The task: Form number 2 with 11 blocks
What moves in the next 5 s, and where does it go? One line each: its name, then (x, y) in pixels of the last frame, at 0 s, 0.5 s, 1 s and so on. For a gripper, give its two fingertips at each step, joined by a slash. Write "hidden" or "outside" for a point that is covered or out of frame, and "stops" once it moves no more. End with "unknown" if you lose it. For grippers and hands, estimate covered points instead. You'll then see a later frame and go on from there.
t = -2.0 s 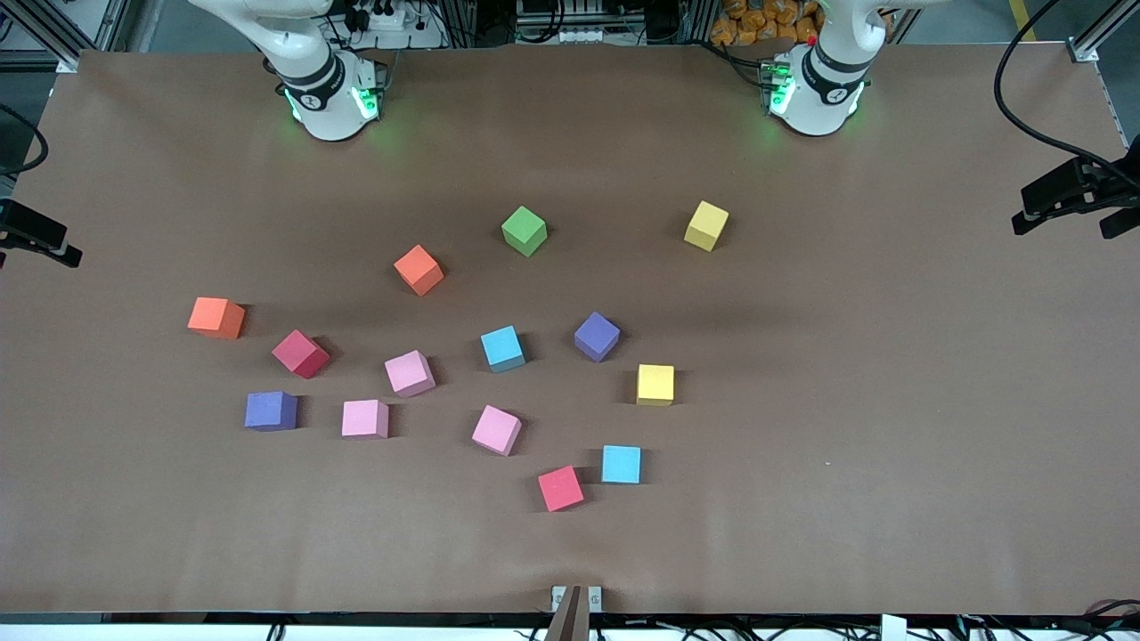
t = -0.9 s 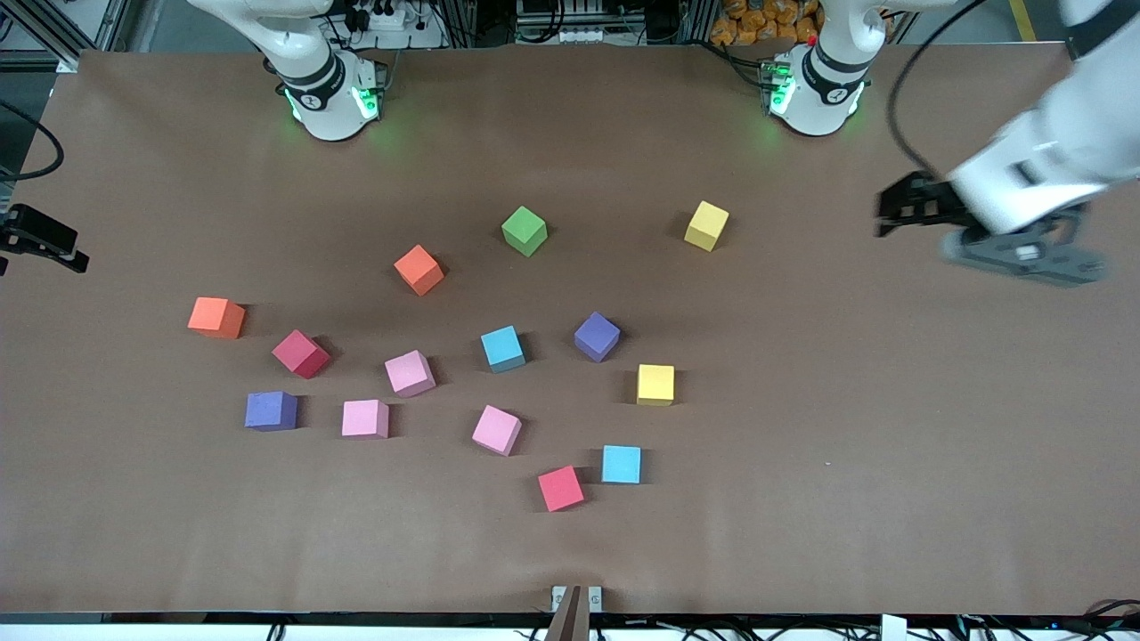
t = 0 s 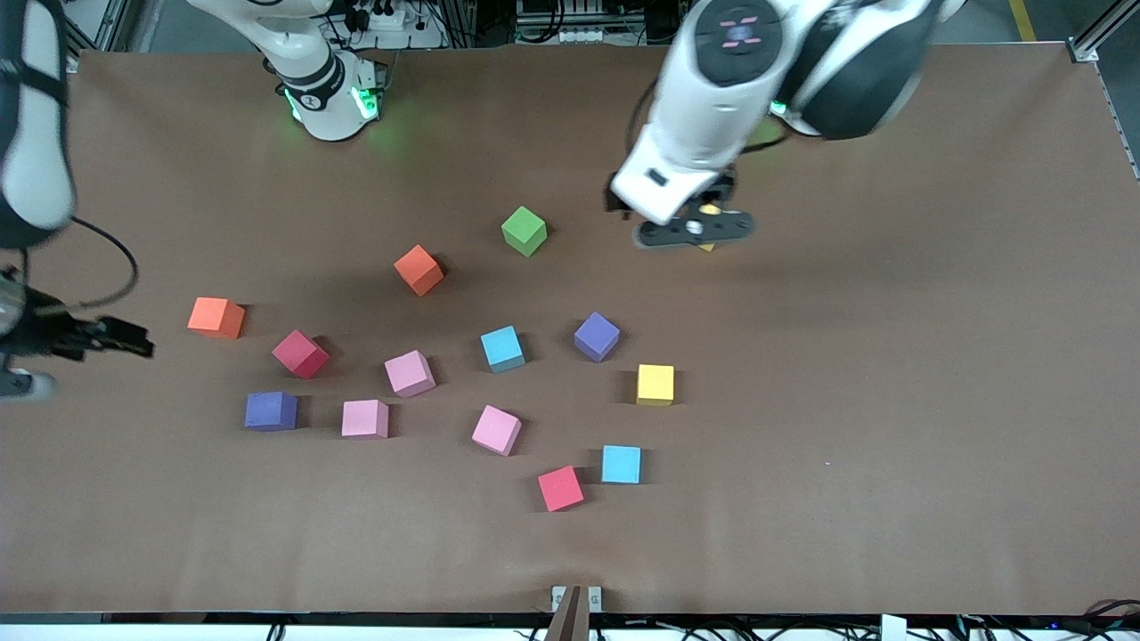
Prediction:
green block: (524, 230) (524, 230) (524, 230) (524, 230) (524, 230) (524, 230) (524, 230) (524, 230) (524, 230) (514, 222) (493, 205)
robot's left gripper: (627, 214)/(692, 208) (548, 215)/(601, 194) (515, 201)/(556, 172) (509, 227)/(545, 199) (503, 238)/(534, 209) (507, 244)/(536, 213) (509, 244)/(536, 213) (512, 239)/(540, 210) (516, 237)/(536, 217) (501, 226)/(522, 210) (483, 211)/(500, 190)
robot's right gripper: (87, 356)/(150, 352) (153, 405)/(209, 400) (143, 407)/(200, 403) (135, 407)/(190, 405) (140, 409)/(194, 408) stops

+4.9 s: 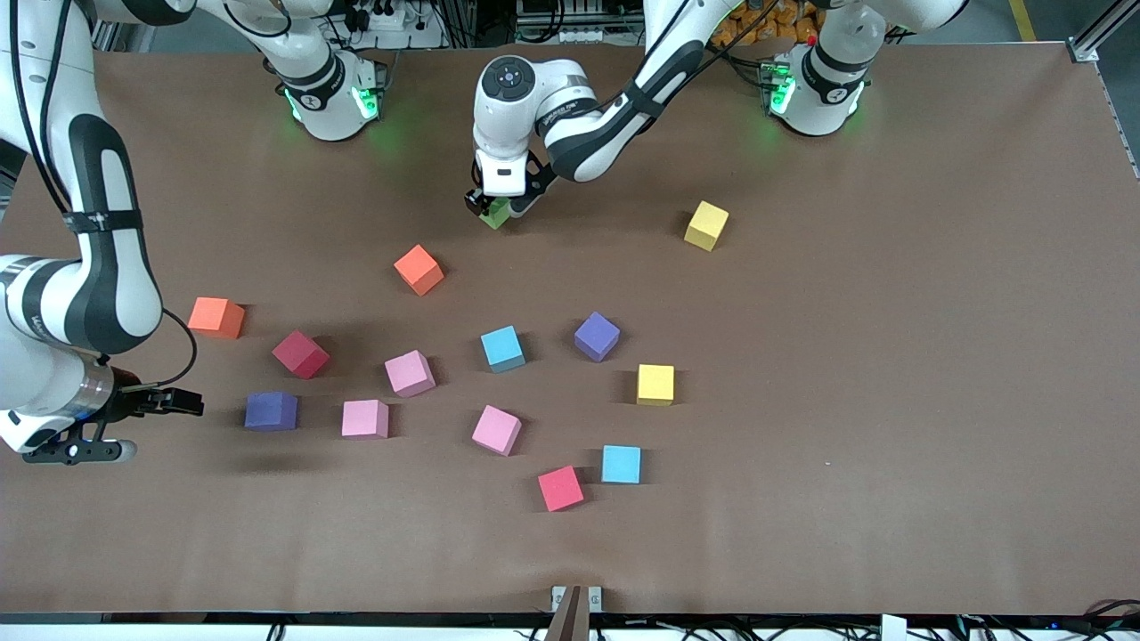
robot's left gripper: (483, 211)/(502, 192) (479, 206)/(484, 180) (478, 209)/(482, 185) (479, 207)/(483, 184) (489, 207)/(493, 183) (498, 206)/(501, 182) (504, 212)/(507, 182) (504, 215)/(507, 178) (506, 215)/(509, 177) (508, 212)/(510, 174) (510, 204)/(513, 165)

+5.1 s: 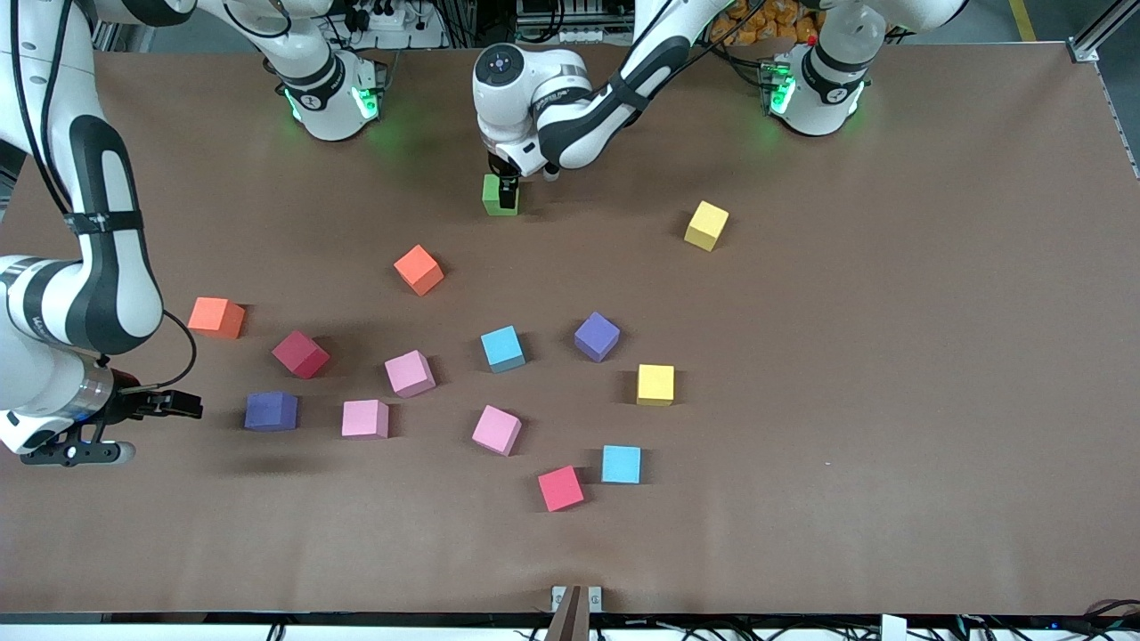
robot's left gripper: (509, 203)/(512, 164) (509, 196)/(511, 155) (522, 231)/(528, 188) (569, 284)/(589, 243) (613, 270)/(651, 240) (659, 258)/(700, 235) (698, 255)/(731, 224) (707, 254)/(729, 217) (694, 241)/(712, 204) stops
robot's right gripper: (143, 414)/(197, 413) (143, 414)/(197, 413) (144, 416)/(198, 415) (144, 416)/(198, 415) (145, 416)/(199, 415) (140, 416)/(193, 415) (94, 404)/(145, 411) (67, 392)/(116, 404) (76, 395)/(125, 406) (110, 412)/(159, 420) (157, 423)/(207, 426)

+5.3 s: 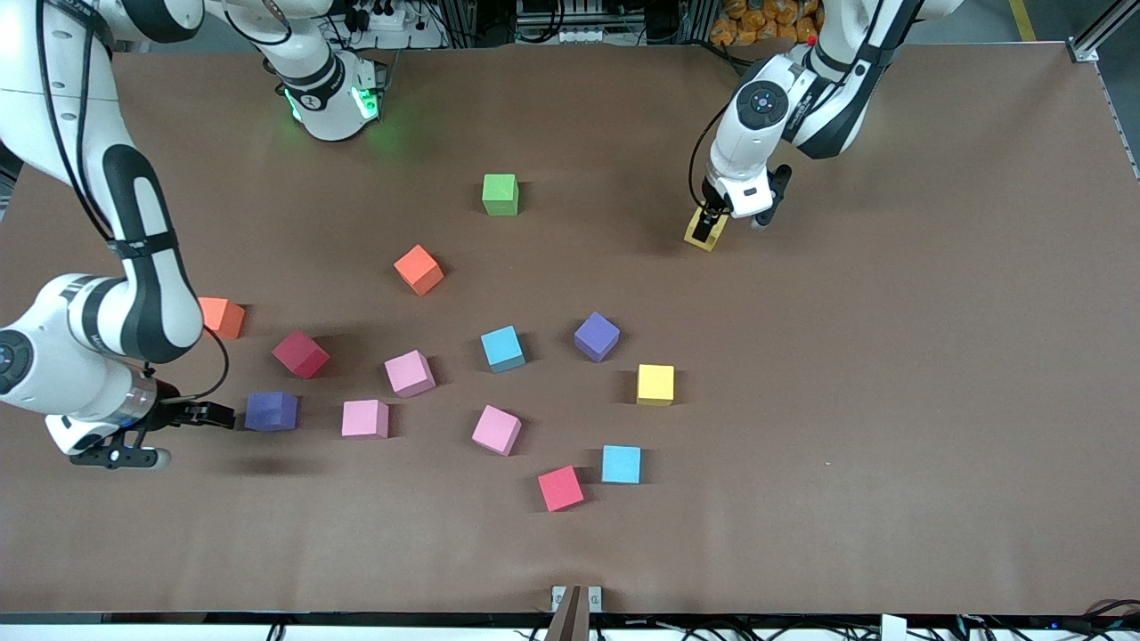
yellow block: (707, 224) (707, 224) (707, 224) (704, 225) (676, 220) (619, 213) (571, 210) (547, 209) (539, 207) stops
robot's left gripper: (700, 237)/(716, 201) (701, 238)/(717, 203) (699, 239)/(714, 207) (700, 237)/(709, 214) (678, 233)/(684, 208) (612, 225)/(616, 199) (565, 220)/(567, 193) (545, 221)/(545, 195) (538, 216)/(537, 191) stops
robot's right gripper: (180, 422)/(229, 424) (178, 414)/(229, 414) (180, 408)/(232, 404) (171, 398)/(224, 395) (148, 383)/(203, 379) (149, 383)/(204, 378) (146, 382)/(201, 377) stops

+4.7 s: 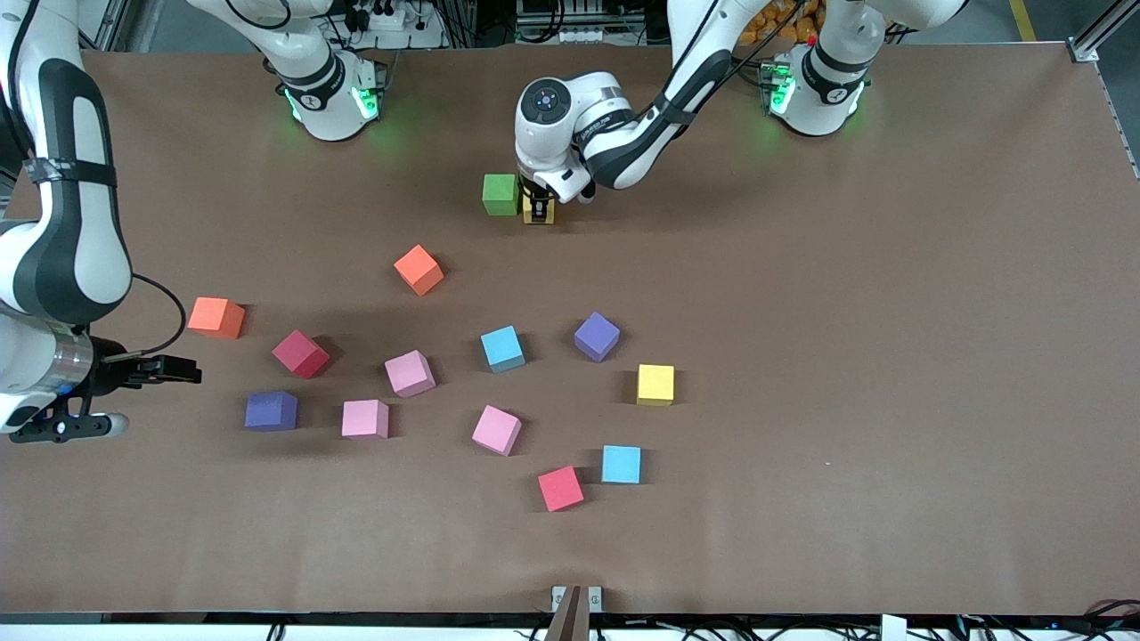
robot's left gripper: (537, 214)/(537, 189) (529, 210)/(529, 185) (529, 208)/(529, 183) (530, 209)/(531, 184) (529, 210)/(530, 183) (529, 214)/(530, 175) (529, 215)/(532, 175) (539, 211)/(542, 171) (560, 222)/(568, 179) (587, 248)/(605, 204) (593, 294)/(626, 258)

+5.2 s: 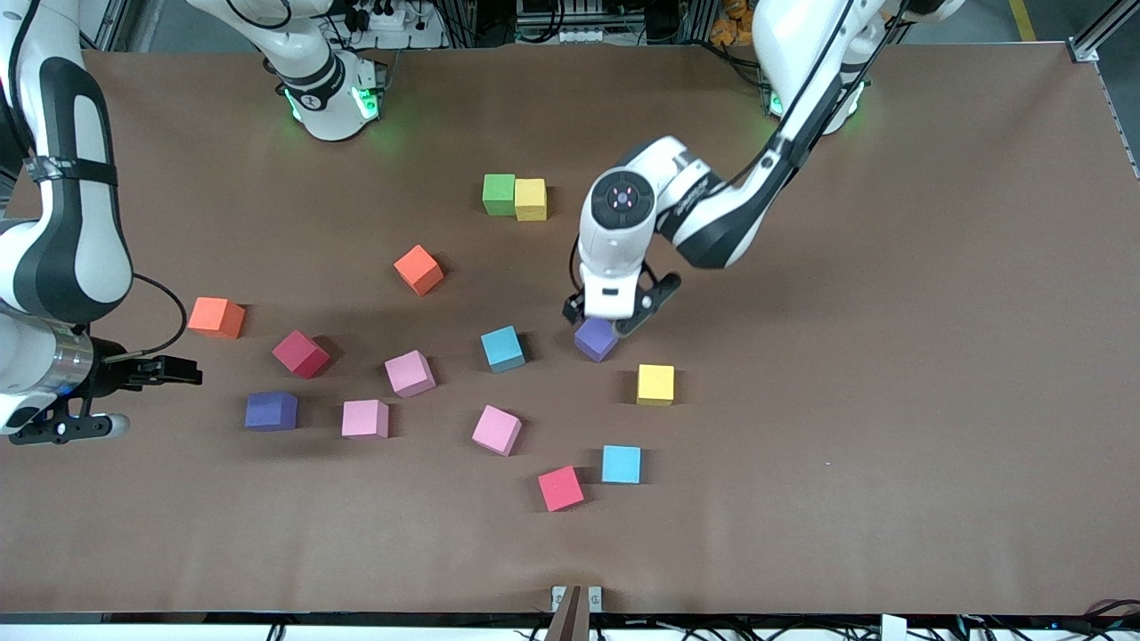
purple block: (597, 335) hidden hidden hidden hidden (597, 335) (597, 335) (597, 335) (590, 324) (582, 263) (581, 219)
robot's left gripper: (581, 315)/(617, 282) (572, 364)/(605, 331) (569, 359)/(599, 325) (581, 351)/(611, 317) (583, 349)/(613, 314) (584, 347)/(614, 312) (583, 347)/(612, 313) (586, 343)/(606, 321) (579, 337)/(594, 315) (572, 266)/(584, 242) (582, 223)/(586, 197)

